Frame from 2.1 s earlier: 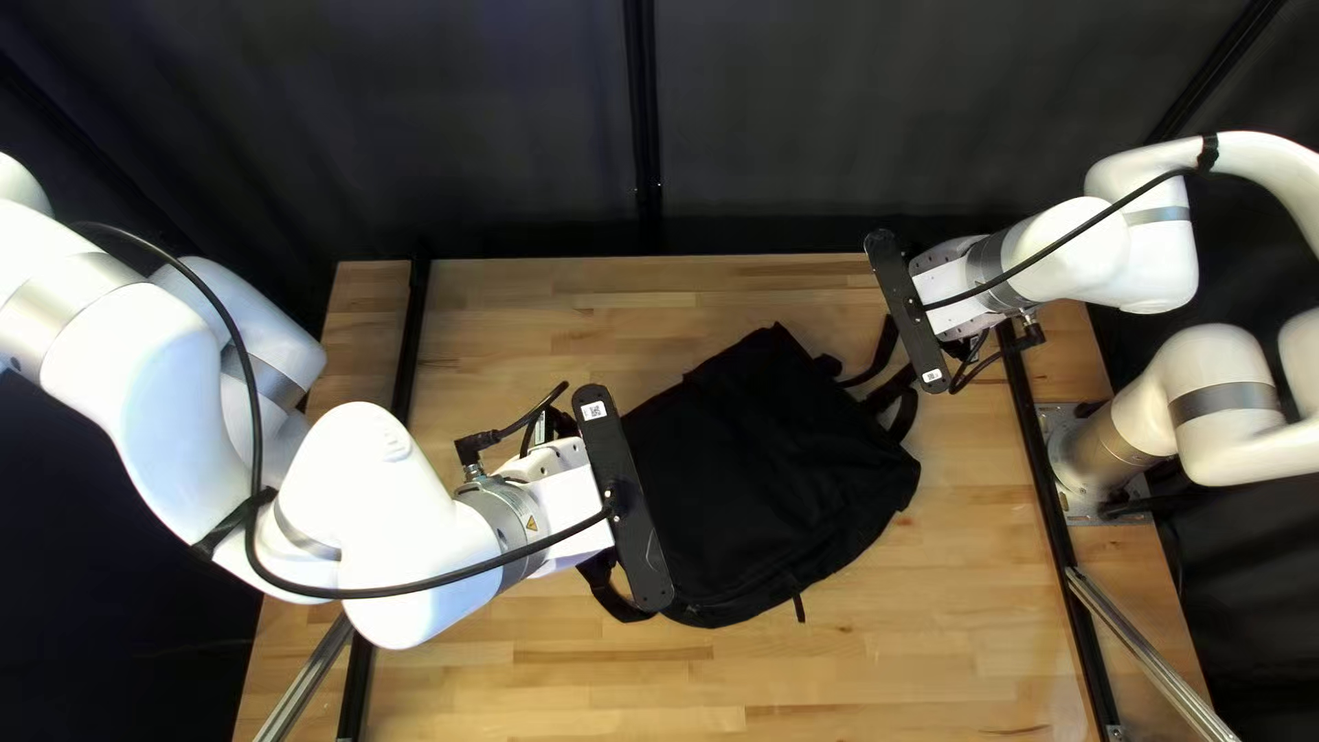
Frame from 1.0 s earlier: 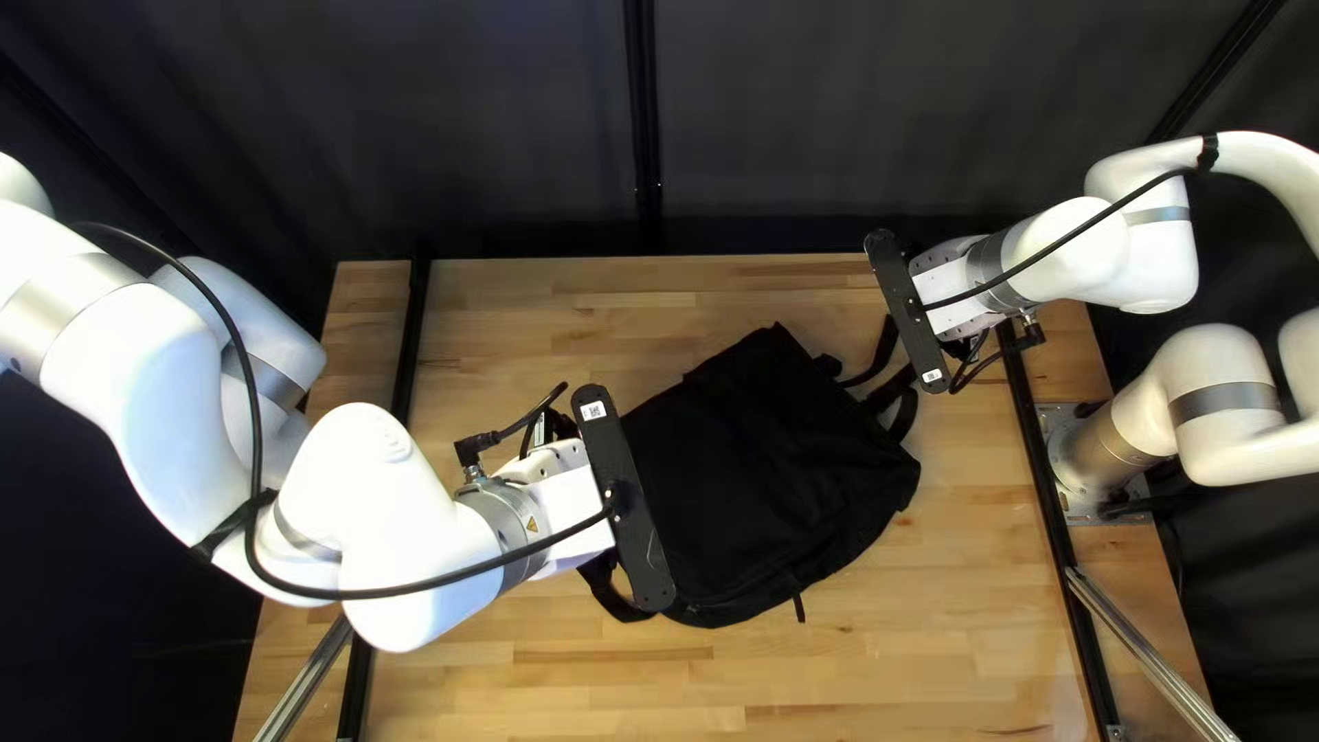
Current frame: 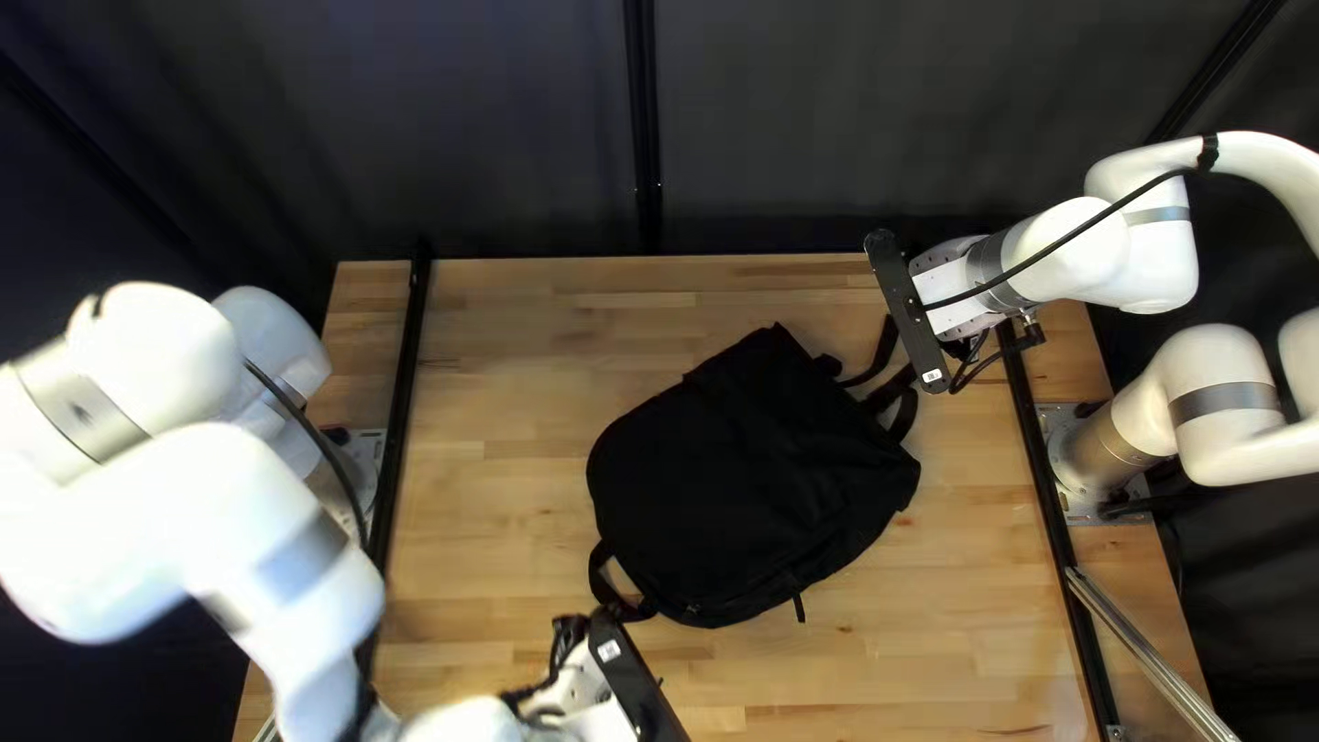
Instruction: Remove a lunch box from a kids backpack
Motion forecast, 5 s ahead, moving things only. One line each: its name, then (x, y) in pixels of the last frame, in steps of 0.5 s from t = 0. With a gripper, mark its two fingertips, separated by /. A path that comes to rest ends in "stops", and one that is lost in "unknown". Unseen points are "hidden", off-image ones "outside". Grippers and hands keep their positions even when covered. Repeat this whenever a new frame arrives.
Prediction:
robot's left gripper: (607, 612)/(648, 680) (624, 633)/(674, 691) (635, 638)/(691, 692) (638, 614)/(694, 661) (645, 592)/(700, 637) (694, 600)/(694, 600) (683, 614)/(683, 614) (680, 618)/(680, 618) (678, 611)/(678, 611) (671, 601)/(671, 601) (674, 600)/(674, 600)
robot's right gripper: (922, 336)/(894, 271) (922, 336)/(894, 271) (922, 336)/(894, 271) (922, 336)/(894, 271) (922, 336)/(894, 271) (922, 336)/(894, 271) (922, 336)/(894, 271) (922, 336)/(894, 271) (911, 369)/(880, 304) (927, 484)/(889, 418) (878, 566)/(833, 503)

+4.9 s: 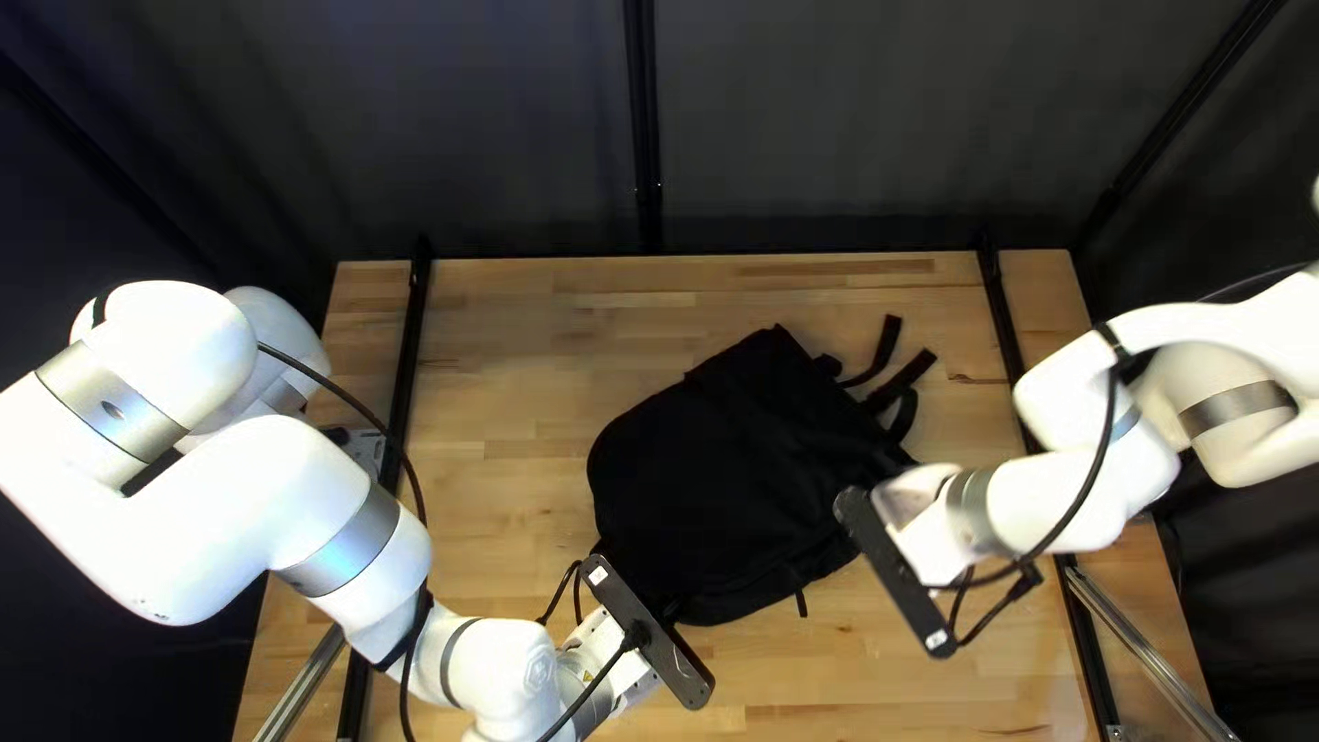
black backpack: (750, 478) (750, 478) (750, 478) (750, 478) (750, 478) (753, 484) (759, 491) (765, 494) (770, 496) stops
robot's left gripper: (674, 599)/(674, 599) (675, 603)/(675, 603) (678, 605)/(678, 605) (676, 607)/(676, 607) (675, 607)/(675, 607) (666, 603)/(666, 603) (659, 597)/(659, 597) (646, 584)/(646, 584) (633, 572)/(633, 572) (621, 550)/(621, 550) (611, 530)/(611, 530)
robot's right gripper: (890, 553)/(847, 490) (839, 600)/(797, 537) (813, 600)/(775, 538) (792, 600)/(756, 537) (758, 569)/(758, 569) (764, 576)/(764, 576) (778, 580)/(778, 580) (786, 583)/(786, 583) (795, 585)/(795, 585) (800, 588)/(800, 588) (806, 590)/(806, 590)

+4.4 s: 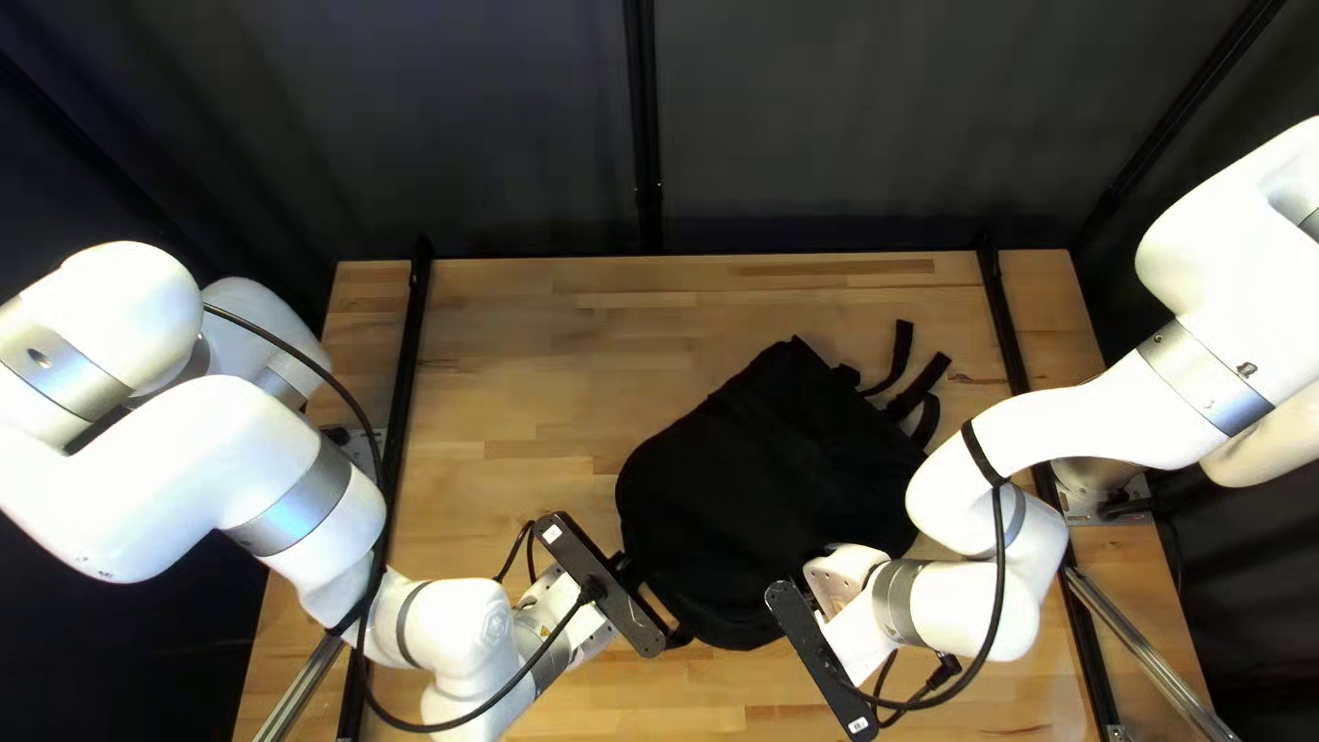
black backpack: (773, 497) (776, 497) (778, 498) (781, 499) (786, 498) (792, 497) (797, 497) (804, 491) (811, 485) (817, 463) (822, 450)
robot's left gripper: (624, 555)/(624, 555) (614, 535)/(614, 535) (604, 513)/(604, 513) (602, 487)/(602, 487) (613, 470)/(613, 470) (621, 452)/(621, 452) (634, 441)/(634, 441) (611, 407)/(649, 461) (589, 411)/(628, 466) (595, 433)/(630, 495) (631, 445)/(645, 517)
robot's right gripper: (799, 587)/(799, 587) (805, 589)/(805, 589) (809, 591)/(809, 591) (810, 595)/(810, 595) (809, 599)/(809, 599) (809, 600)/(809, 600) (807, 600)/(807, 600) (811, 596)/(811, 596) (833, 569)/(833, 569) (848, 516)/(848, 516) (848, 523)/(848, 523)

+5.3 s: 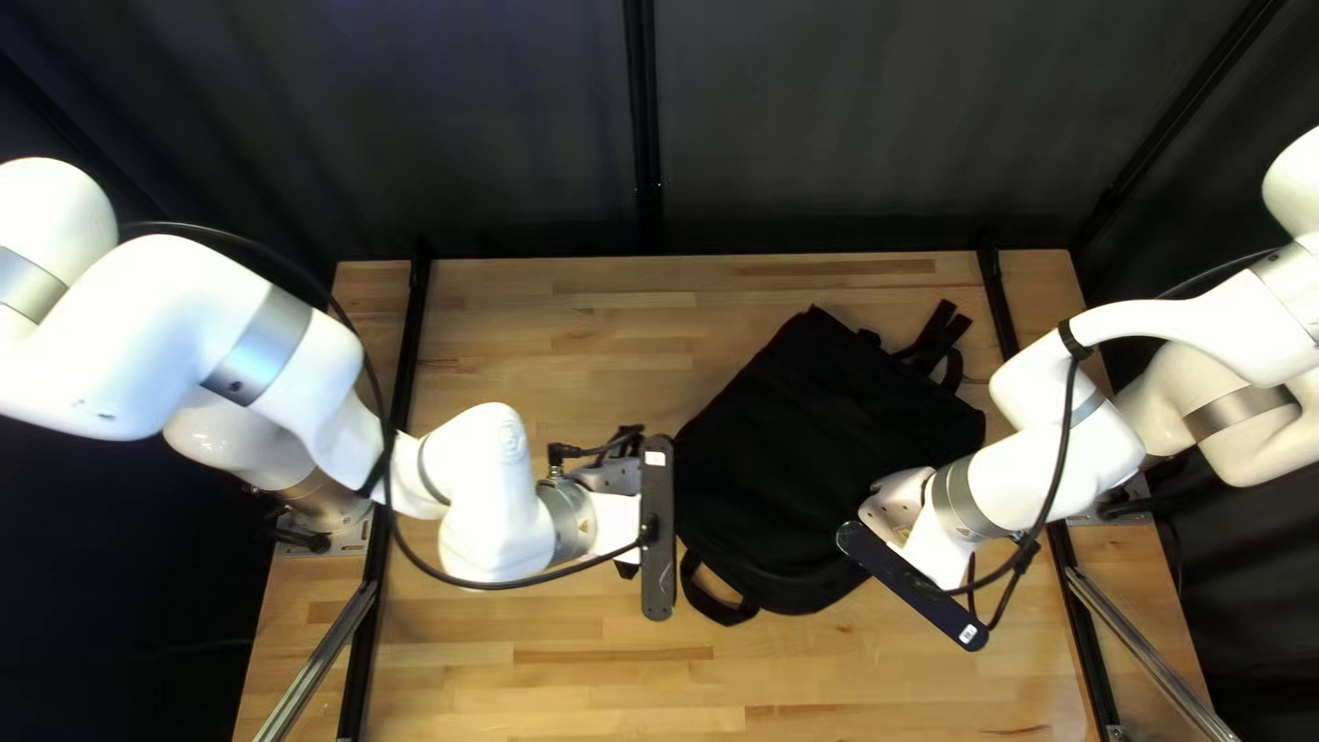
black backpack: (826, 464) (825, 465) (824, 468) (823, 472) (816, 483) (804, 500) (800, 502) (800, 494) (800, 486) stops
teal lunch box: hidden hidden hidden hidden hidden (785, 552) (783, 545) (780, 532) (776, 522) stops
robot's left gripper: (661, 453)/(662, 526) (694, 490)/(681, 562) (697, 517)/(697, 518) (700, 514)/(700, 514) (696, 522)/(696, 522) (699, 548)/(699, 548) (711, 492)/(711, 492) (713, 456)/(713, 456) (719, 435)/(719, 435) stops
robot's right gripper: (858, 534)/(858, 534) (861, 530)/(861, 530) (858, 537)/(858, 537) (895, 556)/(835, 514) (907, 554)/(849, 508) (917, 557)/(862, 508) (921, 560)/(865, 511) (924, 567)/(868, 518) (911, 585)/(853, 538) (892, 561)/(851, 500) (844, 566)/(832, 490)

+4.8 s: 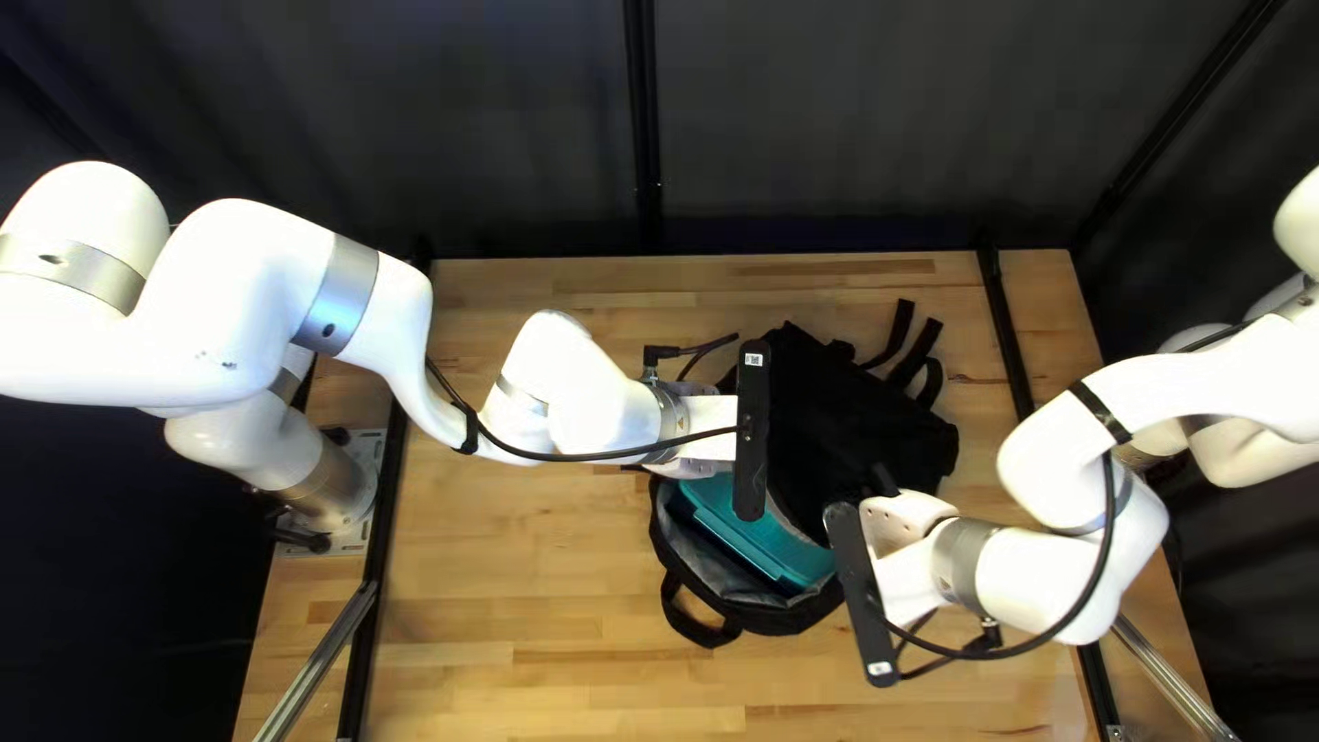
robot's left gripper: (722, 435)/(722, 435) (718, 439)/(718, 439) (718, 438)/(718, 438) (714, 403)/(713, 472) (683, 440)/(684, 516) (681, 491)/(678, 566) (690, 471)/(684, 544) (701, 471)/(697, 541) (703, 486)/(695, 554) (724, 483)/(712, 547) (730, 474)/(717, 537)
robot's right gripper: (858, 562)/(838, 489) (822, 578)/(823, 499) (799, 564)/(808, 497) (781, 495)/(781, 495) (785, 467)/(785, 467) (791, 444)/(791, 444) (789, 450)/(789, 450) (794, 452)/(794, 452) (804, 451)/(804, 451) (804, 456)/(804, 456) (801, 464)/(801, 464)

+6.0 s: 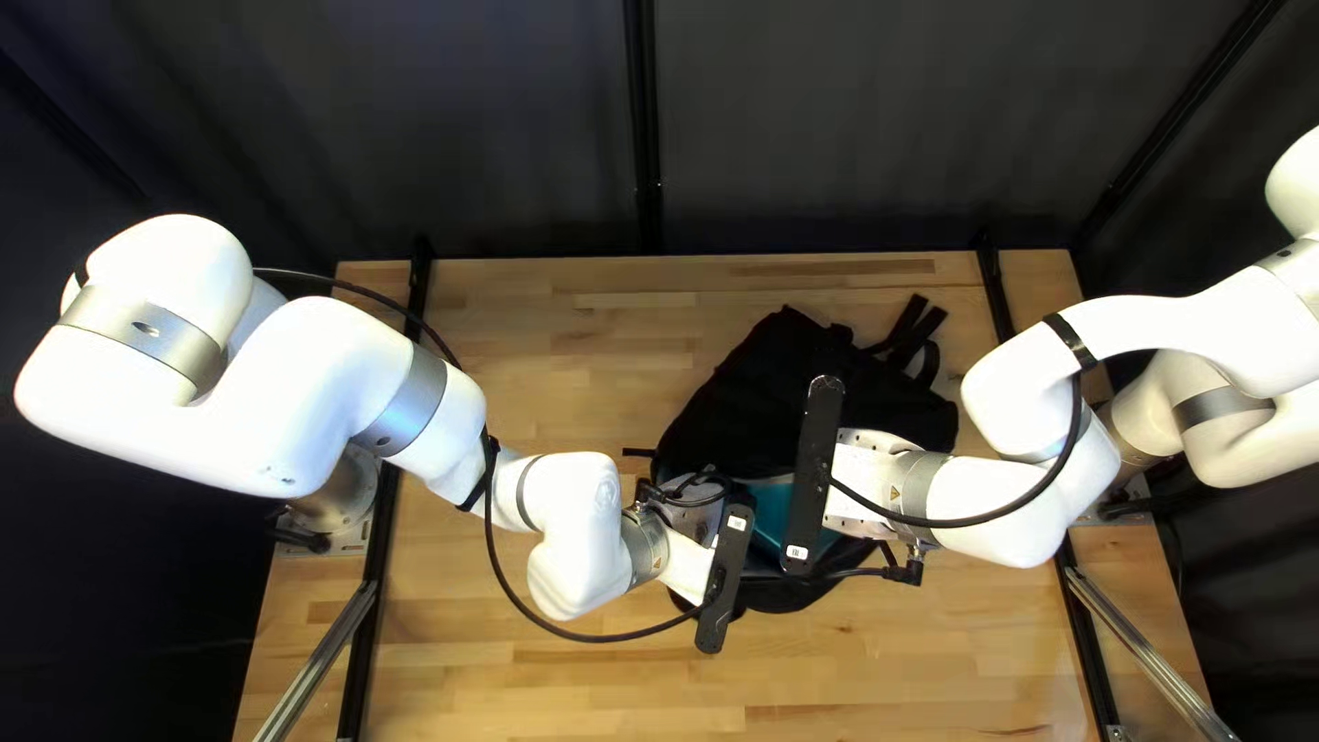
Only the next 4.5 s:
teal lunch box: (781, 493) (775, 504) (766, 515) (758, 516) (761, 511) (759, 513) (755, 517) (753, 520) stops
robot's left gripper: (732, 496)/(732, 496) (725, 510)/(725, 510) (716, 515)/(716, 515) (710, 508)/(710, 508) (714, 500)/(714, 500) stops
robot's right gripper: (798, 467)/(798, 467) (803, 458)/(803, 458) (803, 448)/(803, 448) (803, 459)/(803, 459) (802, 455)/(802, 455) (802, 455)/(802, 455) (809, 493)/(813, 416) (830, 505)/(822, 428) (843, 506)/(827, 430) (856, 495)/(840, 418)

